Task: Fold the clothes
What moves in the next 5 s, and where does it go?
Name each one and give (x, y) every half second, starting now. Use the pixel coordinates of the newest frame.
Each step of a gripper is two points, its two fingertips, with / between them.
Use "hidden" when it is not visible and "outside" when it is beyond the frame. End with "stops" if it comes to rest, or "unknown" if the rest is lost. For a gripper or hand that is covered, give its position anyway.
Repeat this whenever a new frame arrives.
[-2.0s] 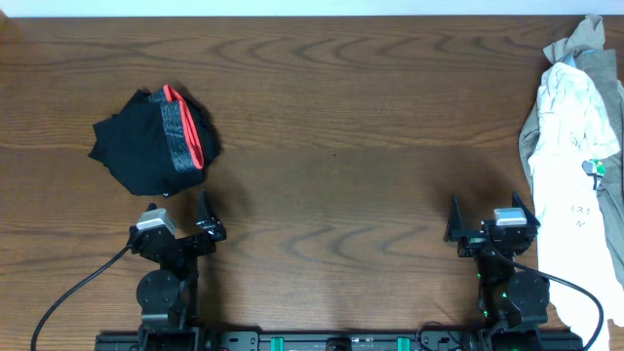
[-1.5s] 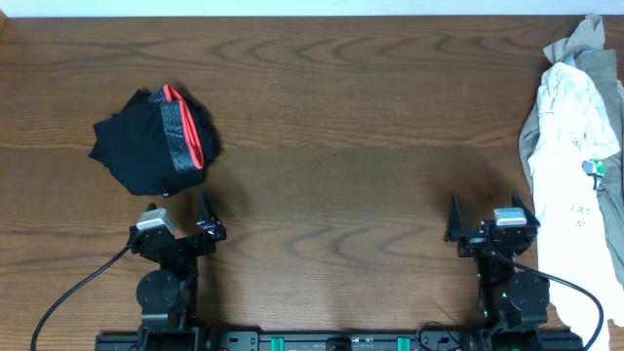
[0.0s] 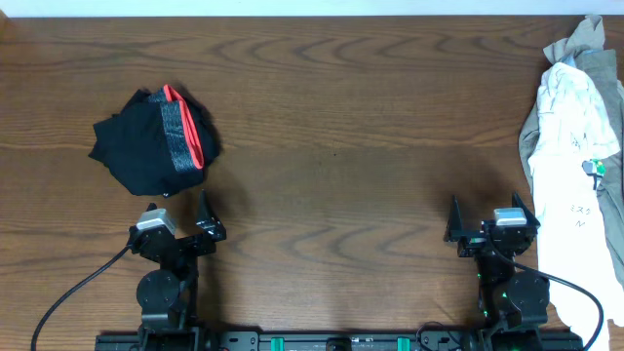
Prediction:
robot's left gripper: (154, 207)/(202, 196) (154, 207)/(202, 196) (154, 207)/(202, 196) (154, 207)/(202, 196) (155, 206)/(202, 195) (189, 201)/(233, 203) (186, 193)/(231, 188) (185, 152)/(233, 145) (194, 173)/(241, 169) stops
robot's right gripper: (453, 196)/(509, 192) (453, 196)/(509, 192) (453, 196)/(509, 192) (453, 196)/(509, 192) (440, 200)/(495, 190) (413, 215)/(458, 193) (414, 212)/(457, 194) (404, 161)/(443, 149) (471, 110)/(522, 128) (573, 111)/(607, 142) (562, 120)/(589, 145)

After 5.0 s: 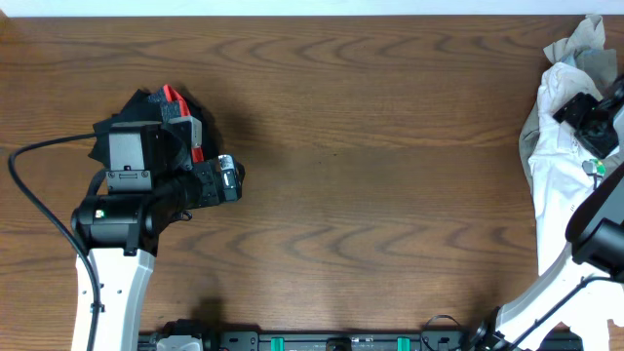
white printed T-shirt: (574, 193) (574, 191) (512, 194) (428, 199) (409, 196) (409, 193) (409, 193) (403, 189) (384, 182) (361, 175) (362, 168)
robot's left gripper: (194, 175)/(241, 170) (194, 173)/(241, 168) (184, 150)/(234, 147) (160, 161)/(215, 155) (174, 164)/(226, 160) (289, 167)/(327, 186) (323, 172)/(346, 189) (296, 138)/(297, 139) (222, 120)/(228, 119) (217, 127)/(240, 125) (201, 112)/(231, 108)
robot's right gripper: (562, 120)/(589, 145) (569, 122)/(569, 122) (456, 75)/(456, 75) (300, 138)/(308, 135) (345, 130)/(364, 127) (398, 130)/(422, 133) (449, 132)/(472, 140) (455, 133)/(479, 141) (443, 167)/(465, 173) (438, 185)/(446, 187) (453, 144)/(453, 144)

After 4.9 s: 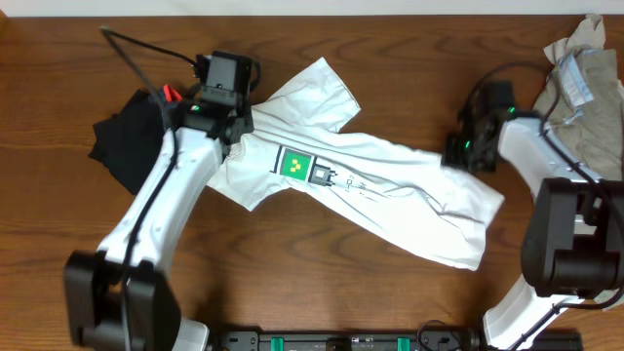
white printed T-shirt: (357, 172) (395, 147) (408, 139) (408, 139) (404, 141) (373, 155) (355, 158) (343, 156) (332, 154) (332, 150) (339, 146)
robot's left gripper: (202, 112)/(232, 108) (212, 136)/(244, 133) (269, 161)/(298, 167) (303, 183)/(326, 194) (306, 195)/(307, 196) (255, 165)/(256, 165) (246, 146)/(247, 146) (229, 104)/(230, 105) (227, 107)/(228, 107) (225, 113)/(227, 114) (225, 115)/(226, 115)
robot's right gripper: (447, 162)/(447, 162) (499, 66)/(515, 71) (473, 111)/(503, 124) (465, 120)/(495, 133) (465, 123)/(495, 137) (463, 135)/(492, 145) (409, 180)/(436, 182) (390, 190)/(416, 189) (381, 208)/(391, 206) (423, 176)/(423, 176) (454, 166)/(454, 166)

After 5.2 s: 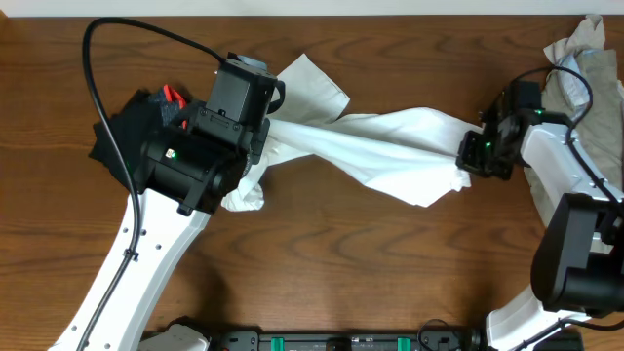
white printed T-shirt: (341, 144) (337, 145) (334, 146) (332, 148) (330, 151) (332, 153) (334, 156) stops
robot's left gripper: (224, 115)/(226, 116) (225, 115)/(226, 116) (225, 115)/(226, 115) (225, 114)/(226, 114) (225, 114)/(226, 114) (210, 115)/(211, 116) (202, 118)/(203, 118) (213, 115)/(215, 115) (219, 114)/(220, 114) stops
robot's right gripper: (460, 166)/(460, 166) (467, 134)/(475, 140) (396, 181)/(410, 181) (372, 197)/(397, 188) (394, 207)/(394, 207) (428, 176)/(428, 176) (444, 152)/(444, 152) (420, 160)/(424, 160) (409, 178)/(421, 178) (356, 189)/(372, 180) (351, 171)/(351, 170)

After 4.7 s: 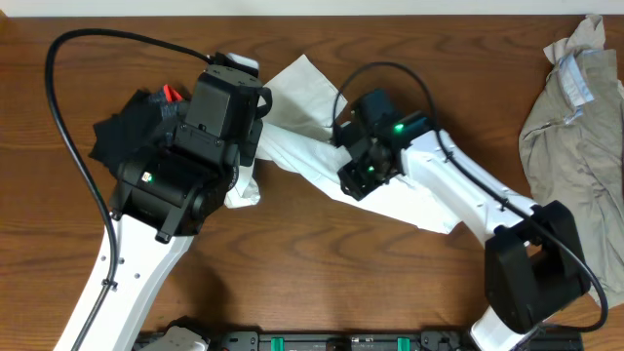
white printed T-shirt: (336, 159) (335, 157) (343, 141) (342, 138) (336, 147) (318, 156) (308, 161) (307, 162) (306, 161) (305, 161) (317, 154)
robot's left gripper: (218, 111)/(219, 111) (214, 105)/(216, 106) (208, 106)/(210, 107) (200, 101)/(202, 102) (206, 98)/(208, 98) (194, 91)/(196, 92) stops
robot's right gripper: (342, 189)/(361, 176) (362, 173)/(362, 173) (431, 112)/(431, 112) (424, 117)/(424, 117) (413, 152)/(413, 152) (400, 136)/(405, 135) (379, 160)/(390, 156) (335, 178)/(356, 172) (328, 175)/(342, 172) (337, 168)/(337, 168) (423, 98)/(423, 98)

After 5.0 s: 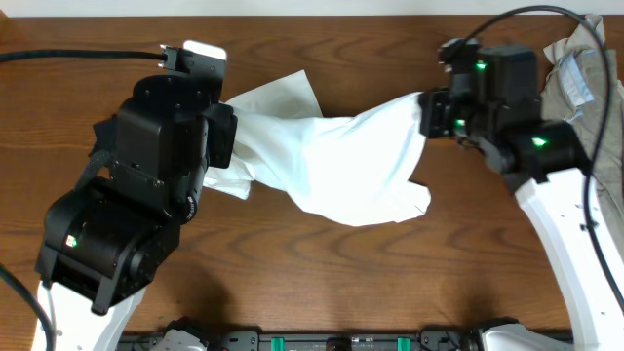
white printed T-shirt: (317, 154) (304, 155) (294, 156) (294, 156) (294, 156) (294, 157) (318, 148) (344, 138) (355, 153) (294, 194) (229, 226)
robot's left gripper: (191, 94)/(193, 95) (187, 94)/(189, 94) (182, 95)/(184, 95) (182, 95)/(184, 95) (182, 95)/(184, 95) (182, 95)/(184, 95) (182, 94)/(184, 94) (173, 98)/(175, 98) (140, 100)/(142, 101) (131, 109)/(134, 109) (190, 84)/(193, 85)
robot's right gripper: (423, 98)/(423, 98) (516, 100)/(516, 100) (465, 124)/(475, 126) (352, 173)/(369, 170) (332, 183)/(349, 181) (341, 177)/(341, 177) (445, 99)/(445, 99) (551, 101)/(551, 101) (594, 90)/(594, 90) outside (551, 107)/(556, 109)

